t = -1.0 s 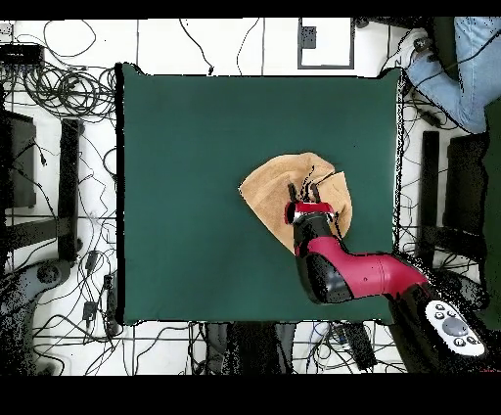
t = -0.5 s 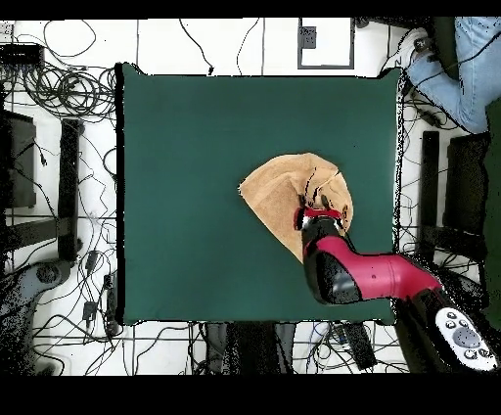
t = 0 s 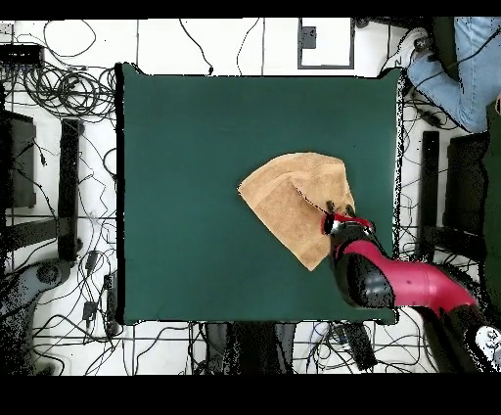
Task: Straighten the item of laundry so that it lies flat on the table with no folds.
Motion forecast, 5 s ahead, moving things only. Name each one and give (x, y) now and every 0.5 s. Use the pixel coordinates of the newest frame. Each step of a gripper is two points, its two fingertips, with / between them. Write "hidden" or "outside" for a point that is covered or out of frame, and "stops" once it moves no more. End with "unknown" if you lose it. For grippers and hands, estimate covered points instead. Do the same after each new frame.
tan towel: (301, 204) (301, 204) (301, 204) (300, 204) (297, 204) (294, 203) (294, 203) (293, 203) (305, 202) (324, 206) (325, 205)
gripper: (335, 204)/(349, 207) (367, 210)/(380, 215) (365, 203)/(379, 207) (346, 201)/(359, 205) (326, 197)/(338, 201) (324, 198)/(330, 200) (326, 199)/(326, 199) (323, 197)/(323, 197) (344, 194)/(344, 194) (368, 204)/(368, 204) (372, 205)/(384, 209)

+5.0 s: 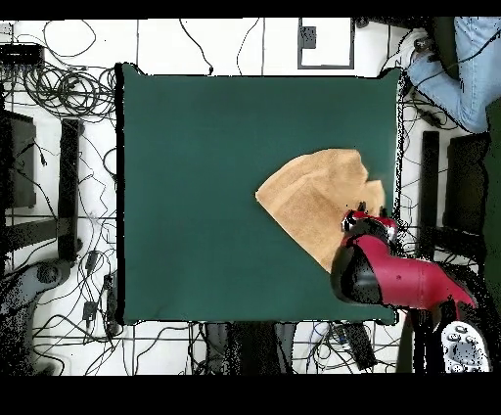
tan towel: (325, 205) (326, 204) (326, 204) (326, 204) (324, 204) (317, 207) (313, 210) (310, 212) (309, 212) (314, 209) (319, 204)
gripper: (372, 205)/(385, 209) (398, 212)/(415, 218) (405, 195)/(421, 203) (398, 177)/(412, 184) (375, 178)/(385, 186) (332, 201)/(341, 209) (320, 207)/(329, 215) (313, 212)/(322, 220) (308, 211)/(317, 218) (308, 195)/(320, 199) (300, 195)/(315, 197)

